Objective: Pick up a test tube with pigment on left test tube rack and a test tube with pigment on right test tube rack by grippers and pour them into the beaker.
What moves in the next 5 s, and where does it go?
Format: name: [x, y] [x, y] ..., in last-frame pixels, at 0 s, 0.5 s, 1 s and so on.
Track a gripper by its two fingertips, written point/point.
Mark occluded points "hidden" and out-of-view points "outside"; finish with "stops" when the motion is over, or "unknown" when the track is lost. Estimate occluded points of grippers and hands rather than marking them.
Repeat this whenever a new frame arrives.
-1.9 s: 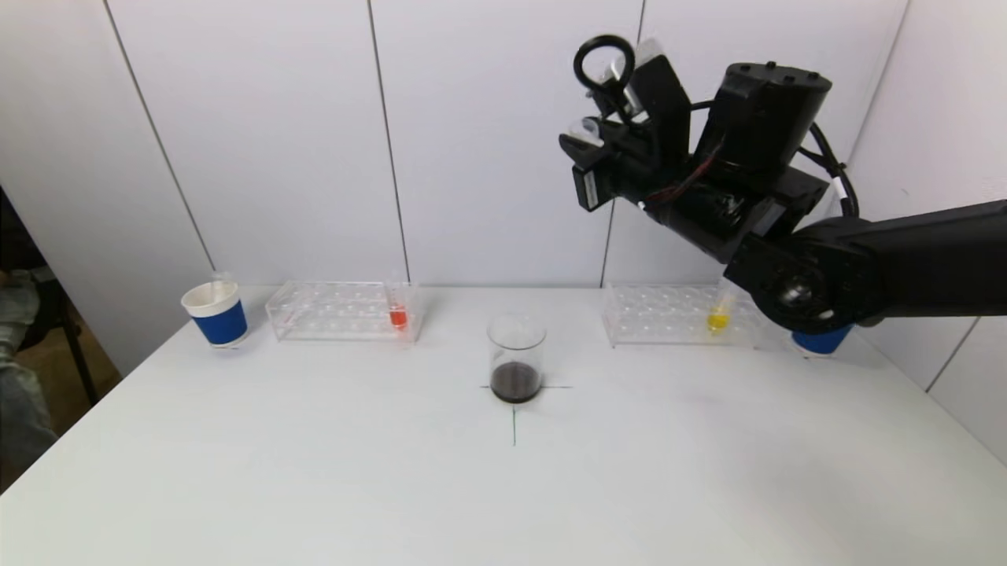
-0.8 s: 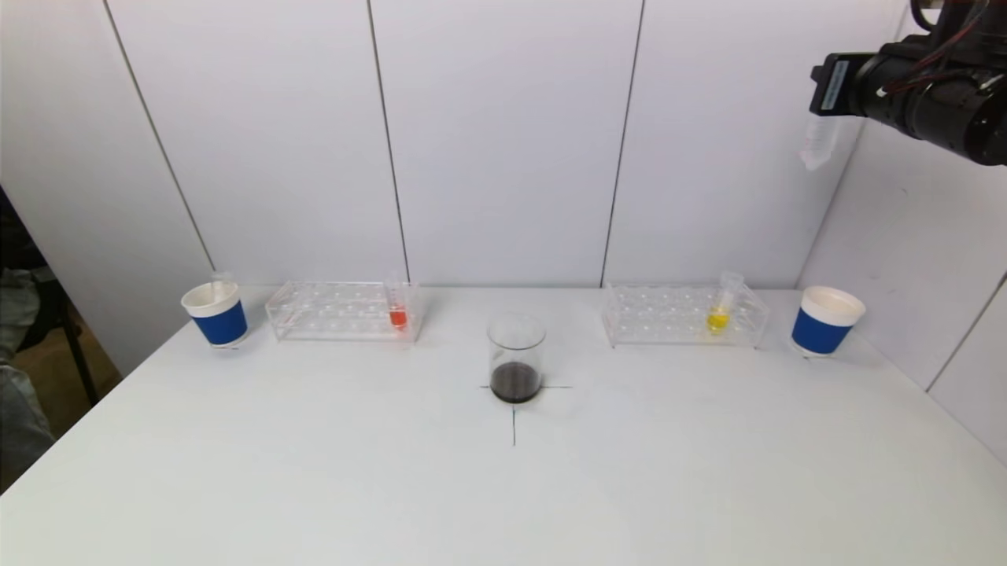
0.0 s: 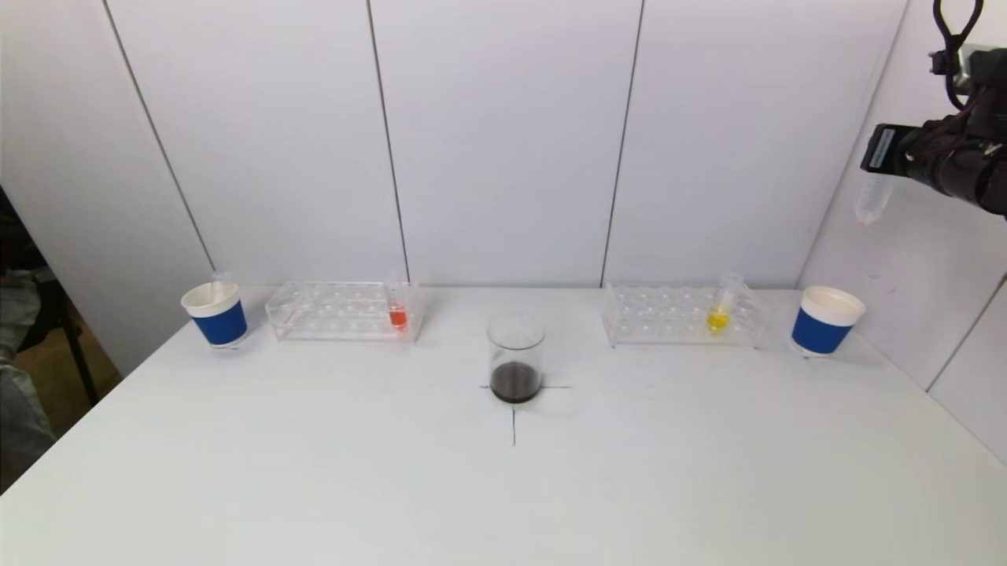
empty clear test tube: [883, 171] [852, 201] [845, 227] [840, 253] [836, 278] [834, 286] [834, 291] [833, 297] [833, 303] stops
robot's right gripper: [883, 132]/[905, 135] [857, 164]/[876, 167] [839, 205]/[857, 208] [841, 230]/[858, 234] [841, 240]/[858, 244] [839, 250]/[856, 254] [841, 248]/[858, 252] [841, 249]/[860, 253] [823, 245]/[878, 258] [816, 227]/[889, 243] [800, 205]/[885, 218]

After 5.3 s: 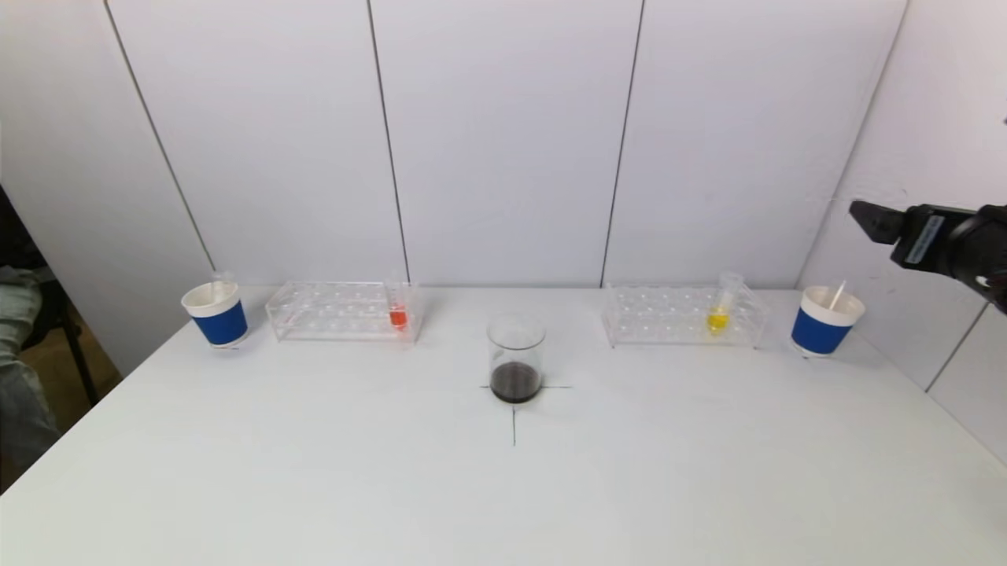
robot's right gripper: [879, 198]/[989, 215] outside outside outside outside outside outside outside outside stops

